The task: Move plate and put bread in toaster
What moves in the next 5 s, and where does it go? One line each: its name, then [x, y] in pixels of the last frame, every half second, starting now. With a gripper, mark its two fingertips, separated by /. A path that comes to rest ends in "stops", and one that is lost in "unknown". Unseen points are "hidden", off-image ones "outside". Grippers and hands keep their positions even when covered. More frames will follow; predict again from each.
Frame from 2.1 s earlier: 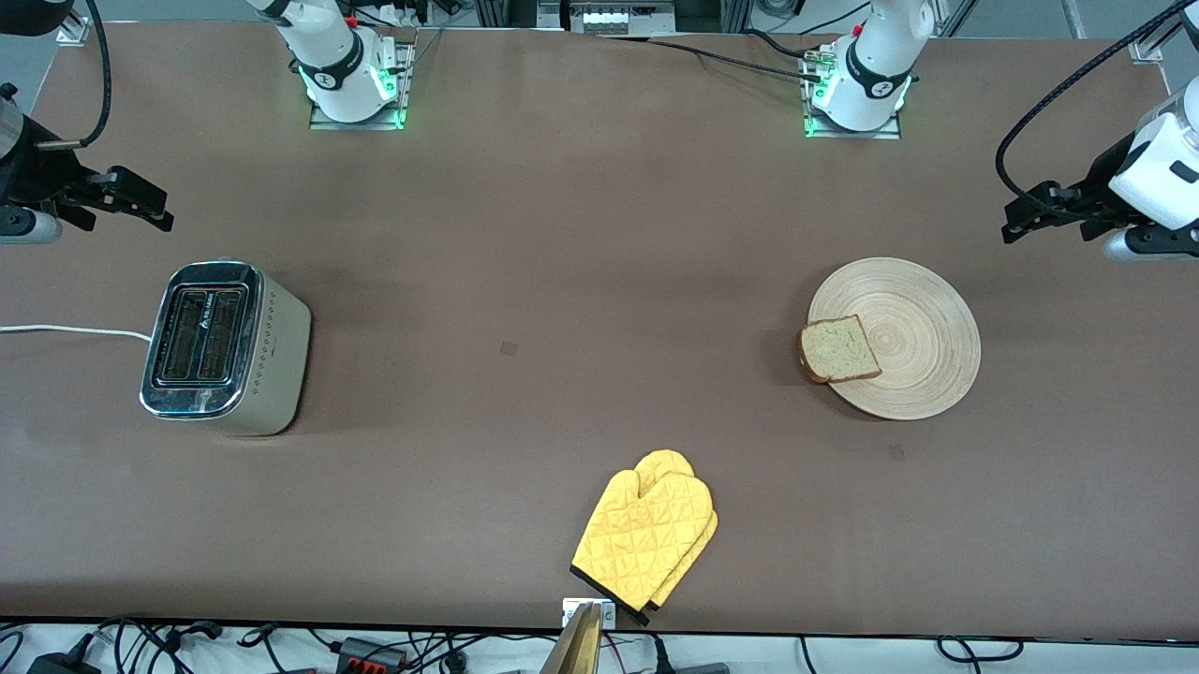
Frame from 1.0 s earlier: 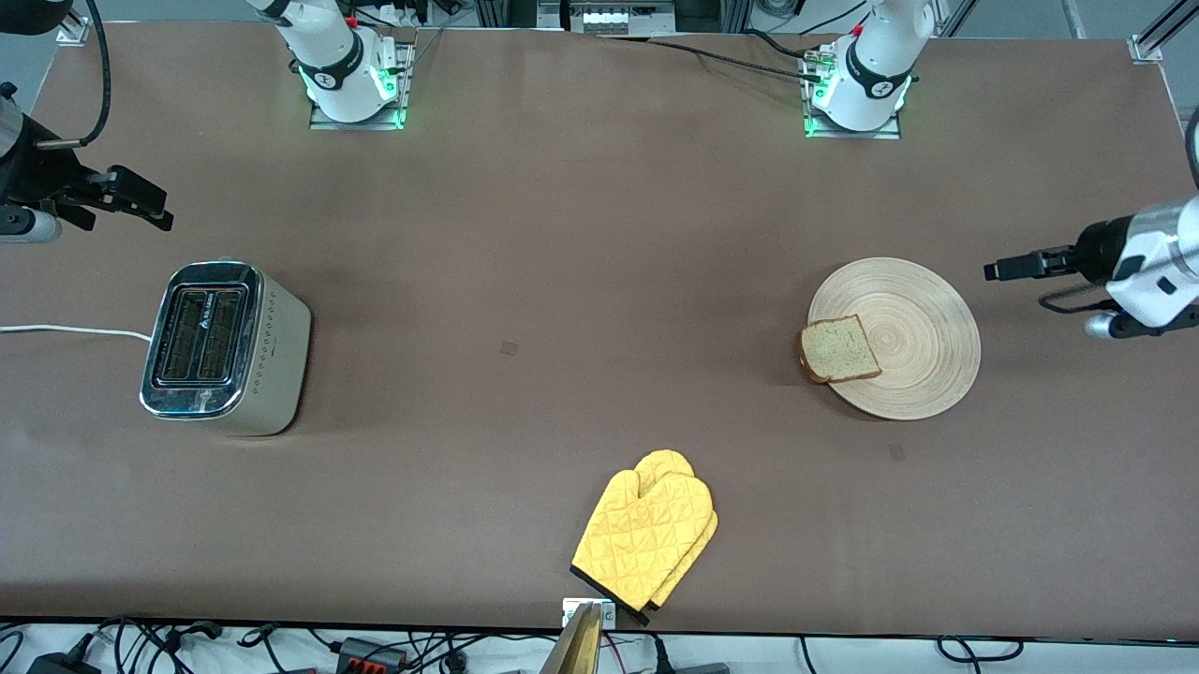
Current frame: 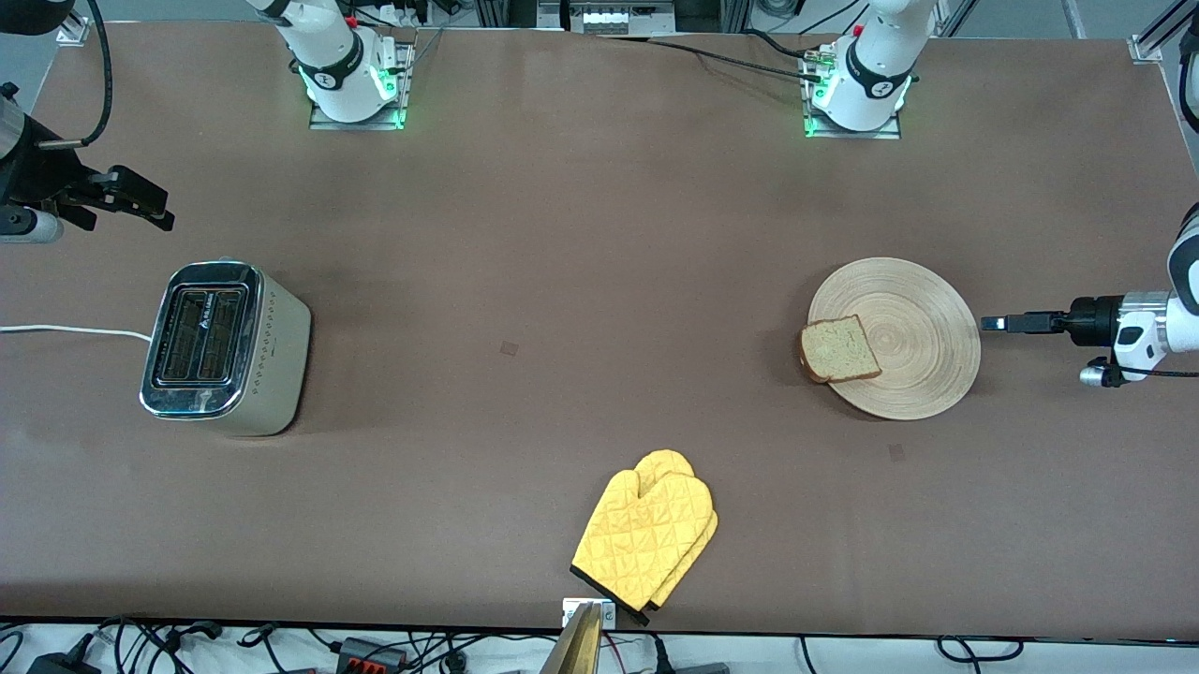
round wooden plate: [894, 337] [894, 337] [894, 337] [878, 340] [854, 344] [794, 340] [690, 326] [592, 314] [561, 324] [550, 322] [545, 320]
slice of bread: [839, 350] [839, 350] [839, 350] [821, 353] [794, 359] [731, 353] [624, 334] [525, 317] [497, 328] [486, 326] [483, 322]
robot's left gripper: [982, 325]/[1005, 324] [960, 331]/[978, 331] [952, 332]/[970, 333] [947, 332]/[958, 335] [936, 334]/[937, 335] [878, 343]/[879, 344] [776, 339]/[776, 340] [666, 319]/[667, 320] [632, 329]/[633, 331] [621, 327]/[622, 328] [618, 324]/[623, 329]
robot's right gripper: [97, 222]/[168, 224] [97, 222]/[168, 224] [97, 222]/[168, 224] [98, 222]/[169, 223] [97, 222]/[168, 223] [97, 222]/[168, 223] [96, 223]/[168, 224] [100, 230]/[171, 231] [141, 250]/[209, 248] [242, 271]/[305, 271] [310, 296]/[368, 294]

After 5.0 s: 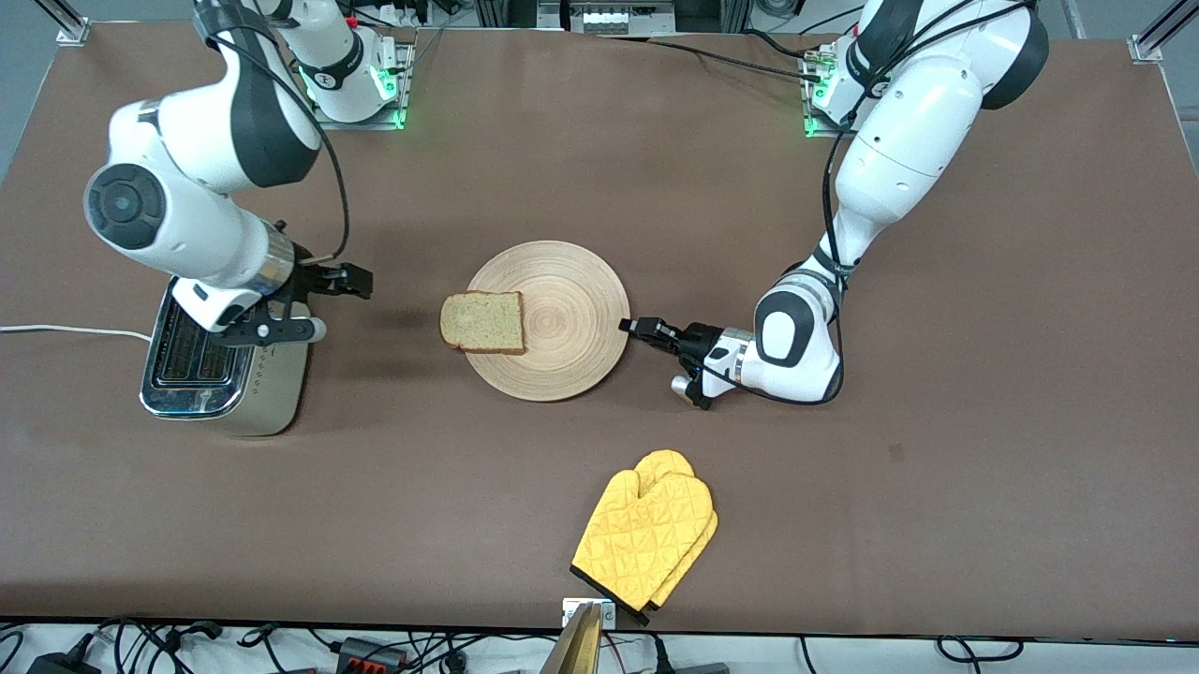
slice of bread: [483, 322] [483, 322] [483, 322] [483, 322] [483, 322] [483, 322] [482, 324] [480, 326] [371, 306] [267, 294] [184, 301]
robot's left gripper: [618, 324]/[622, 328] [684, 361]/[694, 370] [813, 364]/[819, 376] [916, 334]/[935, 350] [990, 304]/[1056, 310] [973, 301]/[1042, 301] [993, 315]/[1068, 314] [1019, 304]/[1099, 301] [1013, 278]/[1092, 274] [1038, 283]/[1105, 275] [1023, 281]/[1096, 276]
robot's right gripper: [306, 295]/[364, 293] [364, 308]/[417, 304] [403, 314]/[452, 311] [420, 316]/[463, 315] [424, 321]/[465, 320] [432, 326]/[465, 326] [446, 325]/[454, 325] [444, 320]/[448, 320] [351, 302]/[355, 302] [212, 272]/[217, 272] [129, 286]/[135, 287]

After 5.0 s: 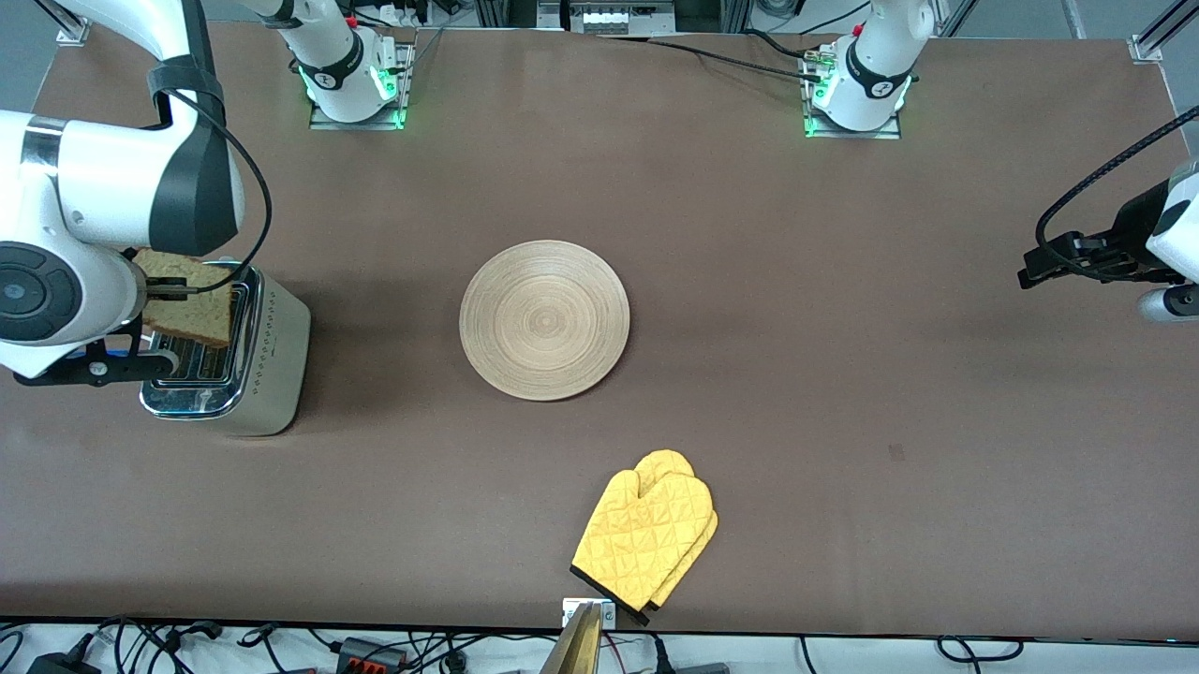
slice of bread: [185, 300] [180, 320] [197, 325] stops
robot's right gripper: [133, 284]/[139, 284] [124, 311]/[130, 311] [140, 311]/[146, 311] [142, 304]/[148, 303] [139, 297]/[145, 297] [137, 299]/[143, 299] [150, 309]/[156, 309] [162, 319]/[168, 319] stops

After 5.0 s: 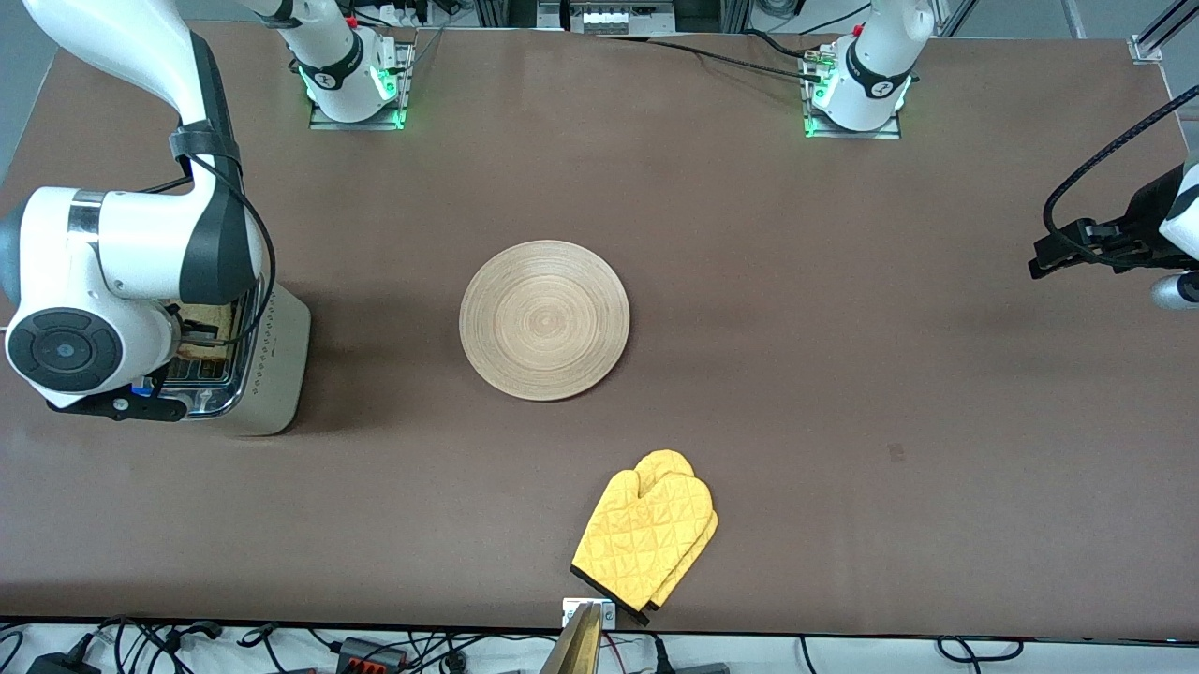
robot's left gripper: [1034, 271]/[1110, 267] [1041, 271]/[1118, 266] [1055, 270]/[1133, 265] [1064, 253]/[1144, 248] [1065, 253]/[1145, 248] [1066, 254]/[1146, 248] [1066, 254]/[1146, 248] [1065, 239]/[1144, 232] [1064, 247]/[1144, 240] [1072, 263]/[1156, 257] [1074, 264]/[1158, 257]
robot's right gripper: [169, 320]/[175, 321] [167, 319]/[173, 321] [182, 316]/[188, 317] [184, 315]/[202, 318] [157, 310]/[225, 324] [148, 310]/[219, 325] [146, 315]/[210, 329] [74, 339]/[141, 346] [65, 312]/[138, 316] [86, 272]/[156, 277] [90, 247]/[161, 250]

